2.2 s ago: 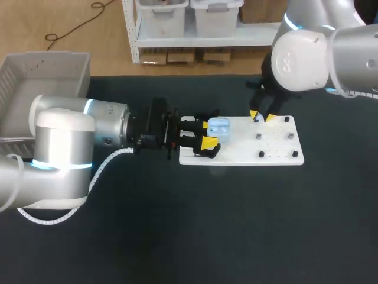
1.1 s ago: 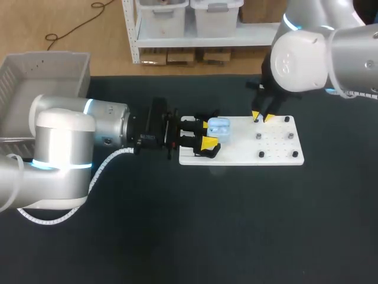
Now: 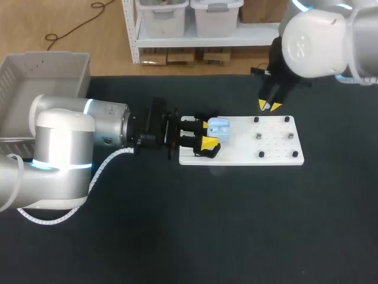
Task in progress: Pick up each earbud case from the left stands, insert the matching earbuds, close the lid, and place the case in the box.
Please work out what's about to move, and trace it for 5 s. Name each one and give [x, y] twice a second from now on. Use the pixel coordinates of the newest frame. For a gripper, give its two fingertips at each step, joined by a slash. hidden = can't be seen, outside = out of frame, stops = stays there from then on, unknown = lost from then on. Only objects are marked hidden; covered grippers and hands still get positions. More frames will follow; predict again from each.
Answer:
light blue earbud: [266, 106] [267, 98] [250, 105] [233, 116] [230, 118] [226, 120] [222, 122] [219, 124] [218, 126] stops
robot's right gripper: [263, 109]/[269, 110] [264, 100]/[270, 101] [247, 104]/[255, 104] [227, 122]/[235, 122] [226, 120]/[234, 121] [216, 122]/[224, 121] [216, 126]/[223, 125] [216, 127]/[222, 126] stops

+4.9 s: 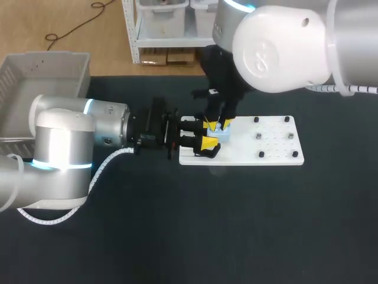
light blue earbud case: [219, 130] [219, 130] [219, 130] [219, 130] [219, 130] [219, 130] [219, 132] [217, 132] [194, 114] [153, 90] [86, 71]
robot's left gripper: [217, 132]/[217, 140] [217, 132]/[217, 140] [217, 132]/[217, 140] [218, 132]/[217, 140] [218, 132]/[217, 140] [218, 132]/[217, 140] [218, 132]/[217, 140] [217, 132]/[217, 139] [196, 115]/[196, 122] [149, 90]/[152, 97] [79, 73]/[85, 78]
robot's right gripper: [214, 129]/[221, 128] [213, 130]/[219, 129] [212, 130]/[219, 129] [200, 122]/[231, 117] [220, 104]/[258, 109] [221, 116]/[258, 120] [223, 122]/[261, 125] [225, 108]/[263, 113] [243, 96]/[280, 102] [248, 102]/[285, 108] [249, 102]/[285, 108]

